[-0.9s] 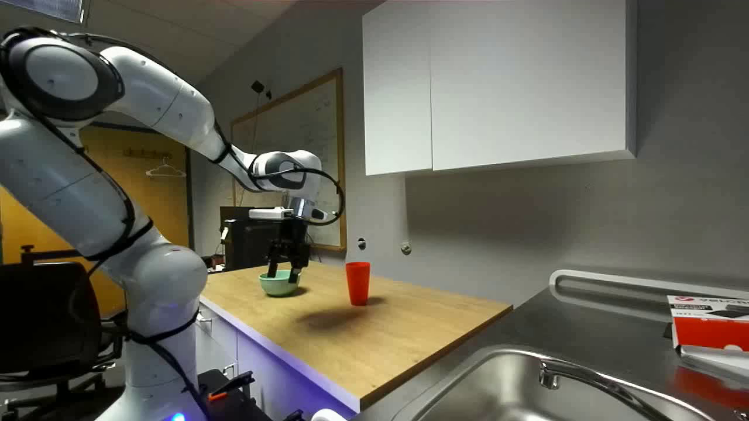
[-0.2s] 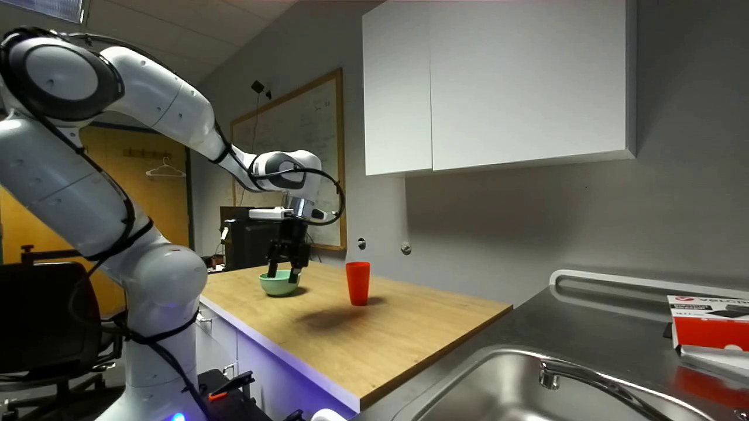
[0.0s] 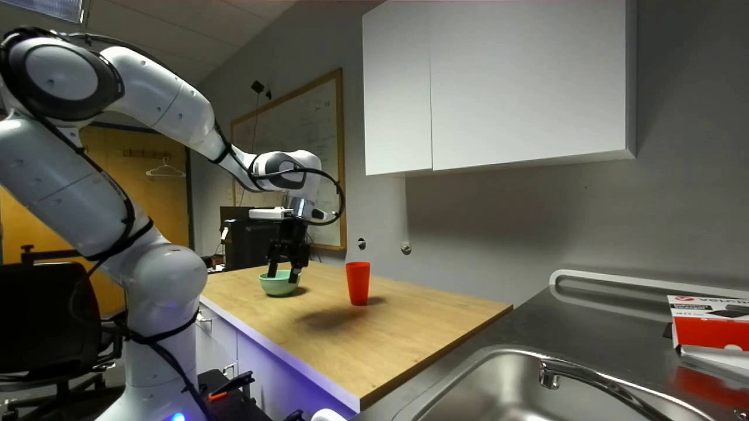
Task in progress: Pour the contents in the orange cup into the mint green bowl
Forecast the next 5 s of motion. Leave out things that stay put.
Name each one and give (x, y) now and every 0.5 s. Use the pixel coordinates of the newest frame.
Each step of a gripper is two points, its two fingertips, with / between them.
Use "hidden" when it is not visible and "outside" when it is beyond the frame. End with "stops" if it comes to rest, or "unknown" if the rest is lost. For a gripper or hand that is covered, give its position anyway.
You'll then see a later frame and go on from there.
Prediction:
gripper: (293, 283)/(272, 278) (293, 283)/(273, 278) (309, 276)/(289, 271) (345, 259)/(326, 255) (375, 258)/(357, 254) (386, 265)/(370, 259) (385, 267)/(369, 260) (381, 272)/(366, 264) (376, 281)/(365, 275) (371, 282)/(369, 281) (368, 281)/(368, 280)

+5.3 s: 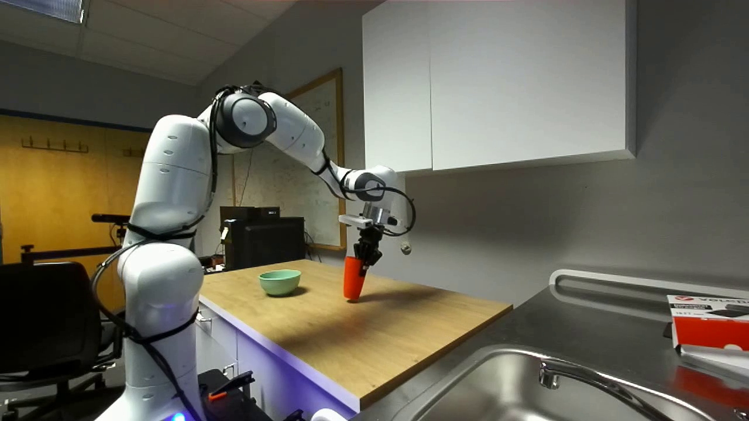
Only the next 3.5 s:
orange plastic cup: (353, 277) (331, 265) (314, 267) (298, 271) (283, 272) (283, 260) stops
gripper: (362, 276)/(362, 276) (340, 260)/(339, 260) (324, 265)/(323, 265) (299, 269)/(299, 269) (285, 261)/(285, 261) (282, 247)/(281, 248) stops

